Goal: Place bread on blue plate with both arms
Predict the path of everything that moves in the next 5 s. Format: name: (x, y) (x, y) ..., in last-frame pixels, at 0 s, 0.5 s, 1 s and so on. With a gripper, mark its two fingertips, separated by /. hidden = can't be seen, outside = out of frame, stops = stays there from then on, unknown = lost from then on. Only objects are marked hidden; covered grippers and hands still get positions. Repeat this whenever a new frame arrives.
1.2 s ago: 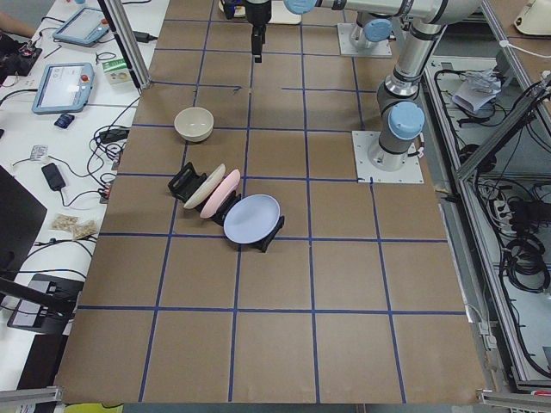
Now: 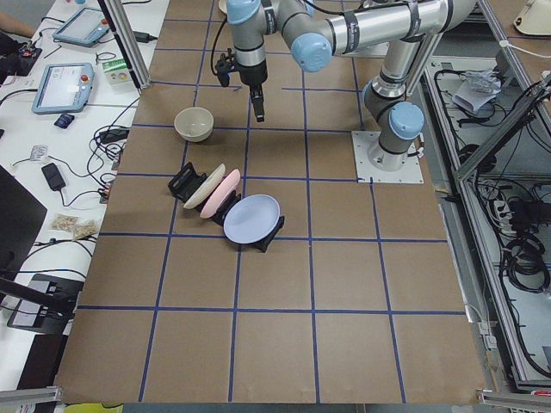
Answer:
blue plate: (251, 219) (251, 219) (251, 219) (251, 219) (252, 219) (254, 220) (256, 220) (264, 210) (267, 190) (258, 146) (249, 101)
robot's left gripper: (261, 123)/(258, 105) (280, 196)/(266, 177) (289, 237)/(272, 217) (282, 239)/(265, 219) (279, 241)/(268, 227) (275, 236)/(271, 232) (272, 234)/(272, 234) (272, 233)/(272, 233) (293, 205)/(293, 205) (283, 150)/(283, 150) (257, 116)/(257, 116)

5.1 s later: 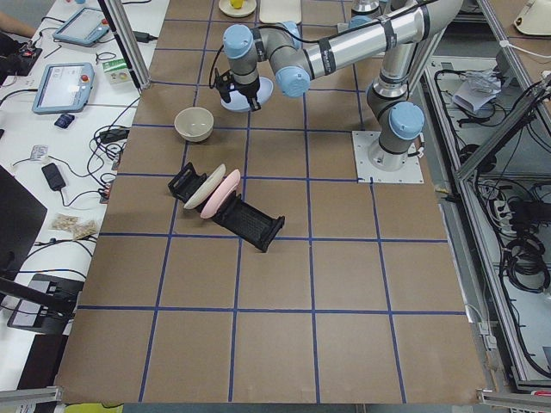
blue plate: (247, 94) (255, 86) (258, 83) stops
yellow ridged bread: hidden hidden hidden hidden (250, 41) (254, 59) (259, 77) (260, 81) stops
robot's left gripper: (254, 110)/(254, 110) (255, 99)/(255, 99) (260, 97)/(260, 97) (260, 100)/(259, 93) (251, 96)/(251, 78) (249, 82)/(250, 65) (253, 71)/(254, 54) (256, 64)/(258, 48) stops
robot's right gripper: outside outside (248, 3)/(249, 1) (248, 23)/(248, 22) (249, 48)/(250, 47) (254, 69)/(255, 67) (259, 82)/(259, 80) (259, 86)/(260, 83) (255, 83)/(260, 73) (250, 57)/(256, 47) (247, 13)/(252, 3)

